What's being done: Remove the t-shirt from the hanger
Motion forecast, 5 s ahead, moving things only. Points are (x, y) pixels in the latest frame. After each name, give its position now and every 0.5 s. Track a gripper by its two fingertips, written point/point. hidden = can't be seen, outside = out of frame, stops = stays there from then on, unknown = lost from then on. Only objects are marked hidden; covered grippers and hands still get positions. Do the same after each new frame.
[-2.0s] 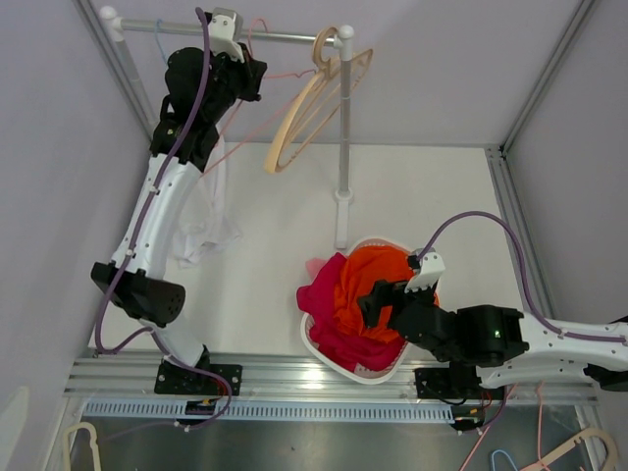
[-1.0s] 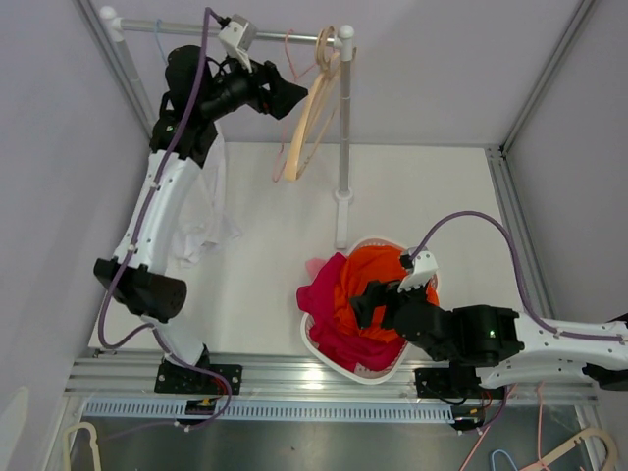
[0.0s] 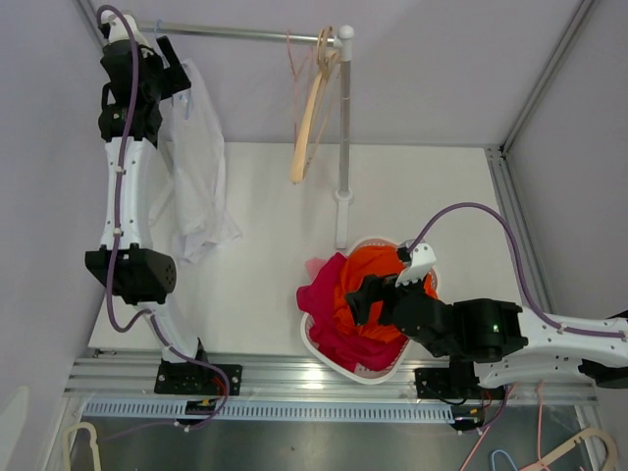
white t-shirt: (197, 169) (192, 157) (204, 139) (199, 156) (210, 193) (217, 218) (229, 256) (228, 291) (242, 265) (269, 221) (341, 199)
blue wire hanger: (175, 94) (169, 90) (172, 83) (163, 96) (169, 152) (173, 185) (176, 241) (173, 329) (173, 329) (174, 326) (177, 300)
pink wire hanger: (299, 100) (283, 106) (290, 106) (286, 106) (288, 106) (286, 106) (287, 106) (291, 106) stops
robot's left gripper: (145, 82)/(179, 70) (164, 70)/(164, 70) (170, 64)/(170, 64) (162, 78)/(162, 78) (171, 133)/(171, 133) (180, 132)/(180, 132) (175, 188)/(175, 188) (160, 308)/(160, 308) (120, 342)/(120, 342) (129, 330)/(129, 330) (156, 282)/(156, 282)
robot's right gripper: (347, 293)/(383, 284) (351, 293)/(387, 285) (351, 289)/(387, 280) (290, 287)/(323, 259) (190, 291)/(216, 253) (181, 325)/(181, 325) (234, 295)/(234, 295) (244, 265)/(244, 265) (258, 228)/(258, 228) (230, 169)/(230, 169) (390, 64)/(390, 64)

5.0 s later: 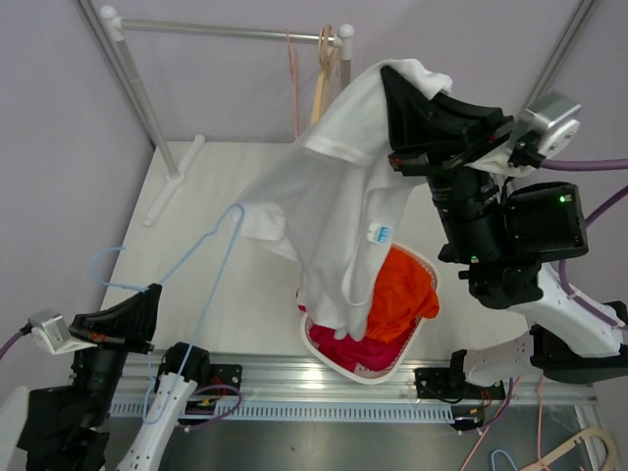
white t-shirt: (341, 199) (375, 243) (354, 280) (364, 281) (365, 285) (365, 287) (365, 288) stops
blue wire hanger: (177, 300) (171, 248) (191, 197) (200, 153) (199, 136) (207, 121) (240, 94) (260, 93) (271, 104) (280, 105) (281, 102)
robot's left gripper: (156, 282)/(156, 282) (148, 225)/(148, 225) (180, 163)/(180, 163) (193, 123)/(193, 123) (191, 107)/(191, 107) (200, 95)/(200, 95) (232, 53)/(232, 53) (258, 64)/(258, 64) (269, 79)/(270, 79) (233, 93)/(271, 92) (177, 161)/(217, 160)
robot's right gripper: (390, 64)/(390, 64) (398, 152)/(398, 152) (365, 292)/(365, 292) (354, 315)/(354, 315) (358, 315)/(385, 316) (354, 304)/(395, 301) (344, 308)/(382, 299) (344, 301)/(382, 291) (343, 296)/(381, 286) (350, 294)/(387, 283) (354, 265)/(395, 252)

